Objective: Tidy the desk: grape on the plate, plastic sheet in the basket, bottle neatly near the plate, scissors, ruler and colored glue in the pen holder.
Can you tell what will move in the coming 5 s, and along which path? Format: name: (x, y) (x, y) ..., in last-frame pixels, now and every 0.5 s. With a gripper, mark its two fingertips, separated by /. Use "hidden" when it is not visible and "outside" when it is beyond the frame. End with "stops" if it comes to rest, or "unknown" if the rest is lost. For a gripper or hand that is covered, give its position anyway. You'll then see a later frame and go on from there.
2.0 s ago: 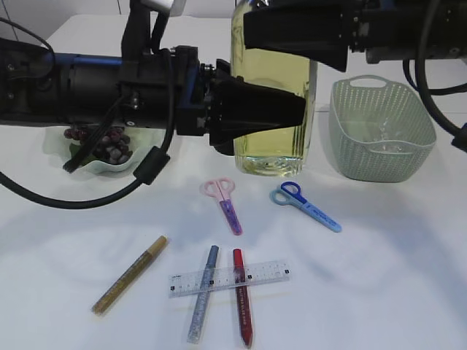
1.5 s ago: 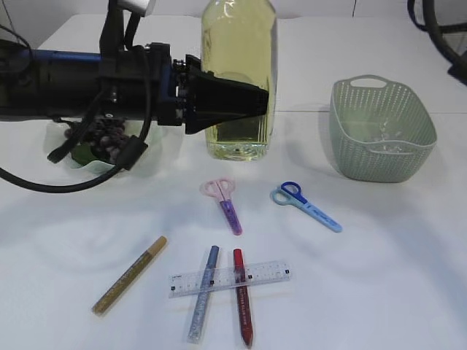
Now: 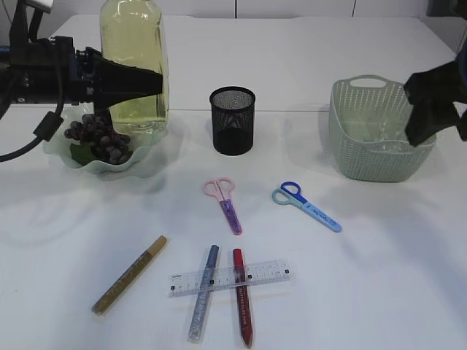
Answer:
bottle of yellow drink: (134, 52) (134, 52) (142, 85) (140, 87) (145, 113) (149, 136) (151, 146) (148, 144) (148, 144) stops
robot's left gripper: (152, 77)/(160, 83) (152, 77)/(160, 84) (155, 110)/(163, 122) (155, 115)/(165, 126) (156, 135)/(167, 146) (158, 154)/(170, 165) (159, 164)/(171, 174) (156, 160)/(169, 170) (155, 159)/(169, 170) (155, 152)/(173, 166) (154, 138)/(172, 153)
robot's right gripper: (411, 138)/(457, 134) (452, 221)/outside (440, 222)/outside (438, 221)/outside (438, 221)/outside (437, 221)/outside (439, 226)/outside (446, 234)/outside stops

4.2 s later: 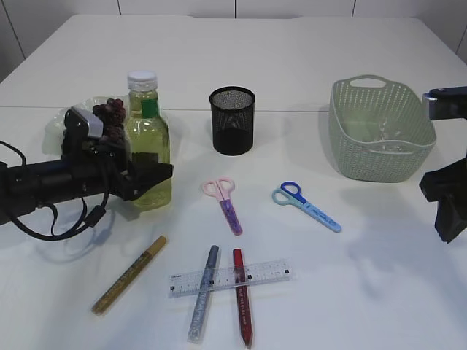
robot's left gripper: (154, 158)/(171, 171) (155, 151)/(173, 166) (151, 120)/(170, 137) (140, 68)/(159, 86) (126, 40)/(136, 48) (115, 52)/(122, 55) (61, 21)/(83, 20) (23, 60)/(53, 54) (9, 94)/(44, 91) outside/(30, 115) outside/(34, 179)
robot's right gripper: (446, 235)/outside (446, 235)/outside (446, 235)/outside (444, 232)/outside (437, 223)/outside stops

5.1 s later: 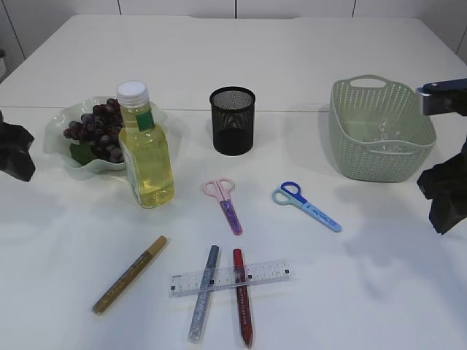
blue scissors: (305, 206) (305, 206) (305, 206) (305, 206) (305, 206) (305, 206) (305, 206) (305, 206) (305, 206) (302, 207) (285, 188)
robot's left gripper: outside/(26, 175) outside outside/(1, 194) outside outside outside outside outside stops
robot's right gripper: (440, 226)/outside (423, 217)/(463, 209) (351, 166)/(385, 155) (305, 170)/(329, 157) (297, 203)/(319, 190) (291, 202)/(308, 189) (290, 209)/(307, 196) (289, 209)/(306, 196) (289, 210)/(306, 197) (294, 207)/(302, 201) (278, 194)/(286, 189)

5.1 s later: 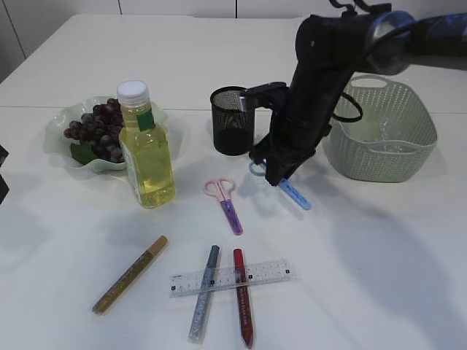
blue scissors: (280, 182) (251, 107) (231, 48) (231, 57) (238, 119) (236, 122) (235, 122) hidden hidden (235, 122) hidden
robot's left gripper: outside outside outside/(2, 198) outside/(2, 198) outside/(2, 198) outside/(1, 198) outside/(4, 192) outside/(6, 187) stops
robot's right gripper: (273, 182)/(281, 178) (241, 108)/(249, 110) (227, 46)/(234, 46) (226, 57)/(232, 54) (224, 66)/(234, 61) (242, 57)/(256, 58) (245, 109)/(266, 110) (213, 157)/(236, 153) (206, 170)/(227, 166) (205, 182)/(226, 178) (209, 188)/(233, 181)

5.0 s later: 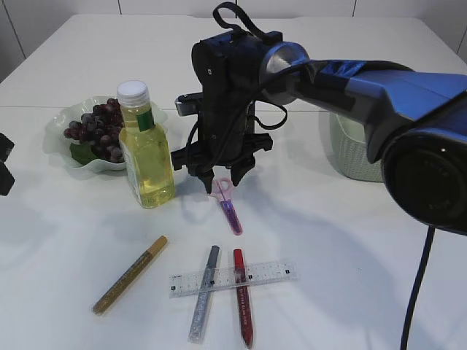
pink scissors with purple sheath: (225, 203) (225, 203) (225, 203) (225, 203) (226, 202) (224, 194) (227, 163) (243, 116) (243, 80) (227, 55) (223, 63)
robot's left gripper: outside/(6, 187) outside/(7, 184) outside/(7, 184) outside/(7, 184) outside/(7, 184) outside/(7, 184) outside/(7, 184) outside/(6, 185) outside/(3, 193) stops
robot's right gripper: (209, 188)/(233, 181) (212, 198)/(236, 191) (215, 204)/(238, 197) (215, 205)/(237, 197) (221, 203)/(231, 199) (218, 197)/(229, 193) (221, 161)/(232, 159) (242, 104)/(252, 105) (239, 71)/(248, 71) (223, 52)/(231, 51) (220, 55)/(227, 53)

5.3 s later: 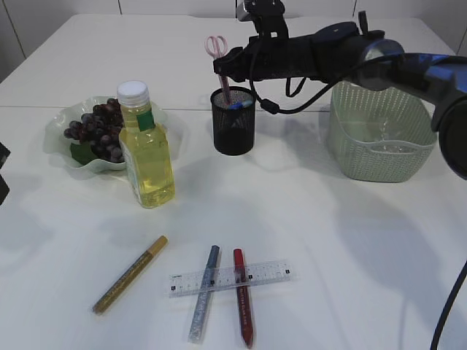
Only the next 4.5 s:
pink scissors with purple sheath: (221, 69) (221, 102) (228, 110) (232, 114) stops
robot's left gripper: outside/(0, 197) outside outside outside outside outside/(4, 194) outside/(9, 191) outside/(8, 189) stops
robot's right gripper: (220, 67)/(227, 65) (217, 70)/(227, 67) (215, 58)/(226, 56) (250, 97)/(265, 97) (262, 107)/(280, 105) (274, 200)/(291, 191) (229, 246)/(238, 231) (227, 269)/(230, 247) (225, 282)/(227, 254) (224, 288)/(226, 258)

